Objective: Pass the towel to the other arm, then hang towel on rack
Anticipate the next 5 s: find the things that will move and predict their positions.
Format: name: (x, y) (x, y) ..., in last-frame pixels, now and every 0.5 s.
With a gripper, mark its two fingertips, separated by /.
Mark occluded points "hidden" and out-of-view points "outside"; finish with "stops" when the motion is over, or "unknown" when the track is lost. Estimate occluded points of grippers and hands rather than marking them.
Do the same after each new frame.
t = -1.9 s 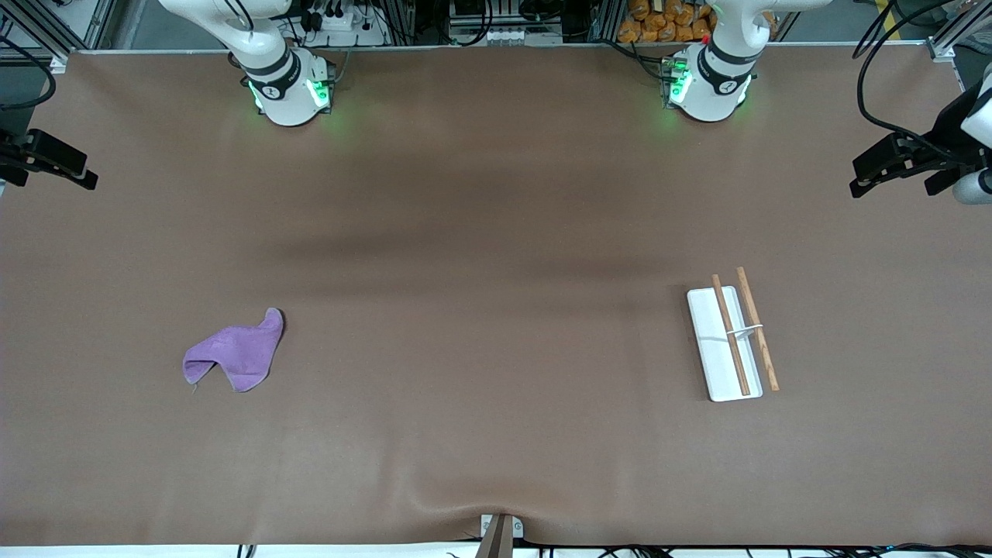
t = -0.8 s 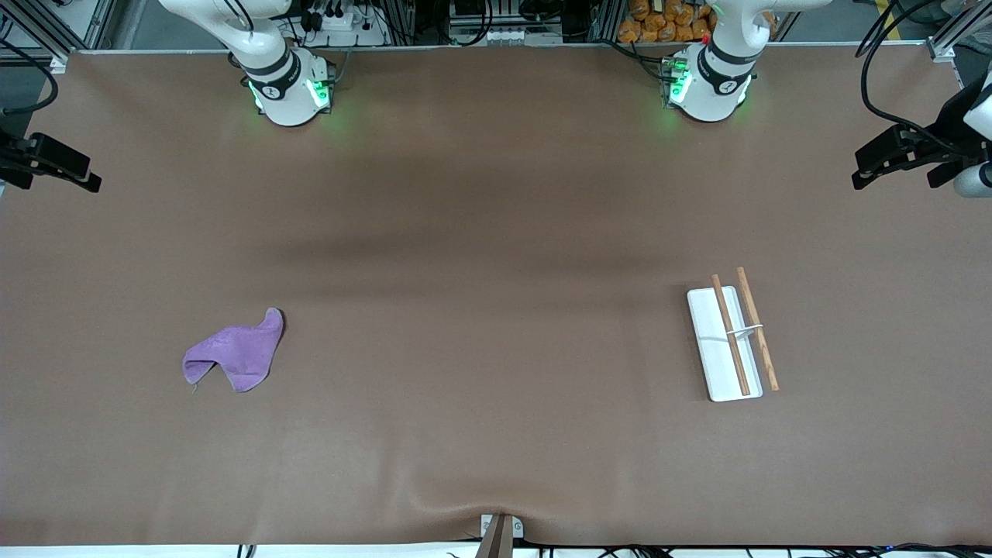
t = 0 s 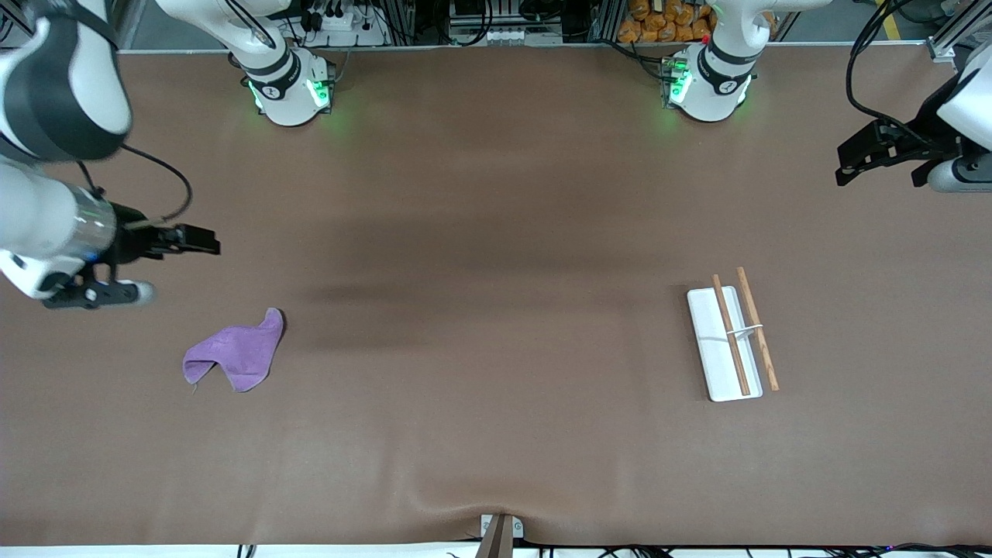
purple towel: (237, 352) (237, 352) (237, 352) (237, 352) (237, 352) (238, 354) (244, 367) (285, 369) (411, 331) (507, 294) (533, 290)
robot's left gripper: (840, 181)/(909, 181) (835, 180)/(905, 181) (835, 180)/(905, 181) (830, 186)/(898, 187) (827, 188)/(895, 189) (810, 194)/(878, 197) (772, 217)/(838, 224) (716, 233)/(779, 240) (697, 253)/(757, 253) (672, 279)/(728, 276) (659, 285)/(708, 279)
robot's right gripper: (164, 254)/(216, 249) (189, 298)/(234, 297) (182, 333)/(223, 323) (190, 347)/(230, 332) (203, 345)/(235, 333) (219, 341)/(223, 339) (212, 352)/(214, 351) (270, 344)/(272, 342) (397, 304)/(399, 302) (491, 266)/(492, 264) (513, 271)/(514, 268)

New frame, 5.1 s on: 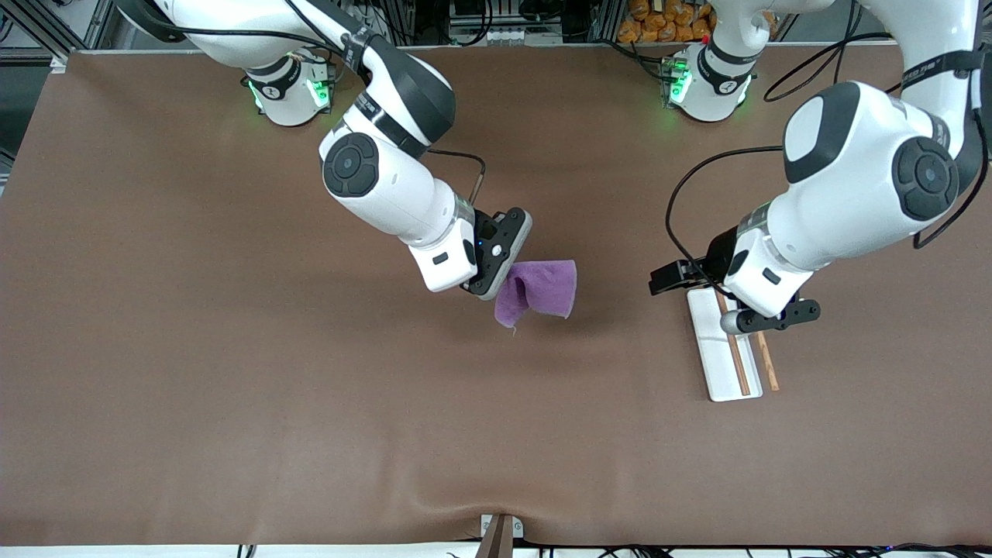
purple towel: (535, 291) (535, 291) (535, 291) (535, 291) (535, 291) (536, 293) (536, 295) (555, 308) (633, 296) (730, 298) (768, 302)
robot's left gripper: (652, 289)/(700, 282) (623, 322)/(658, 307) (590, 313)/(620, 296) (561, 320)/(585, 307) (549, 316)/(571, 302) (548, 311)/(558, 304) (554, 309)/(554, 308) (568, 310)/(569, 309) (654, 301)/(655, 301) (741, 287)/(742, 287) (785, 294)/(786, 293)
robot's right gripper: (513, 271)/(514, 268) (513, 271)/(514, 269) (513, 271)/(514, 269) (513, 271)/(515, 269) (514, 272)/(515, 269) (515, 274)/(517, 271) (516, 273)/(517, 271) (509, 284)/(522, 259) (461, 301)/(489, 254) (354, 321)/(390, 276) (206, 327)/(250, 294)

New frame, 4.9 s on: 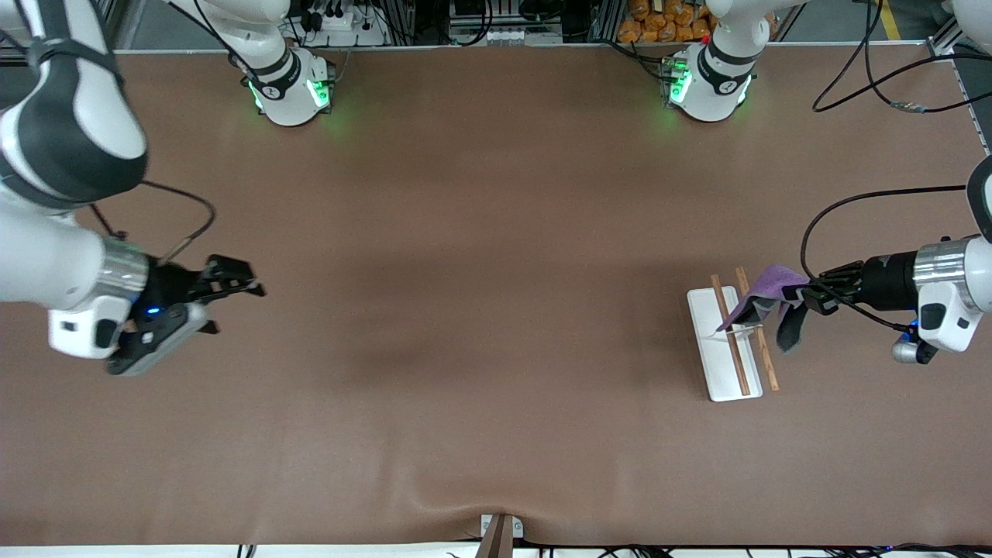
purple towel: (769, 301) (763, 311) (758, 321) (753, 330) (751, 331) (742, 328) stops
robot's left gripper: (784, 293)/(785, 292) (779, 304)/(779, 303) (788, 324)/(788, 323) (784, 332)/(784, 331) (787, 334)/(787, 333) (771, 332)/(771, 331) (763, 333)/(763, 332) (770, 334)/(770, 333) (777, 343)/(780, 338) (803, 350)/(820, 325) (826, 320)/(868, 297)
robot's right gripper: (225, 326)/(268, 291) (160, 296)/(210, 266) (146, 226)/(204, 215) (98, 203)/(157, 200) (66, 186)/(129, 184) (70, 191)/(132, 188) (69, 194)/(131, 192) (68, 197)/(131, 195) (68, 197)/(131, 195) (68, 199)/(130, 196) (65, 191)/(128, 190)

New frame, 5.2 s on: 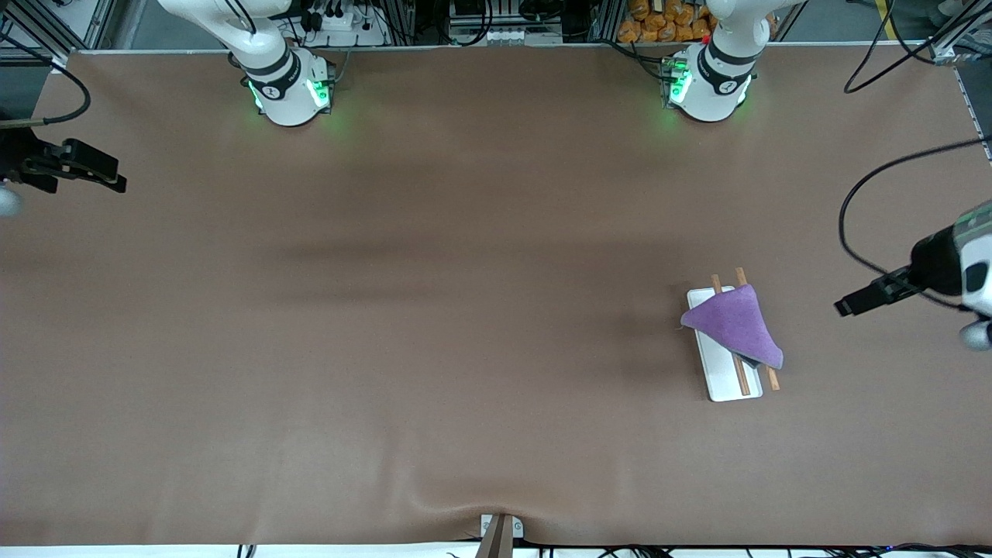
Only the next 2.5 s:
robot's left gripper: (842, 308)/(889, 287) (870, 256)/(931, 244) (867, 225)/(936, 218) (864, 213)/(934, 206) (862, 196)/(932, 190) (856, 192)/(926, 187)
robot's right gripper: (59, 186)/(122, 186) (47, 168)/(109, 169) (59, 168)/(121, 167) (44, 167)/(104, 168) (52, 168)/(113, 168) (56, 169)/(117, 168)

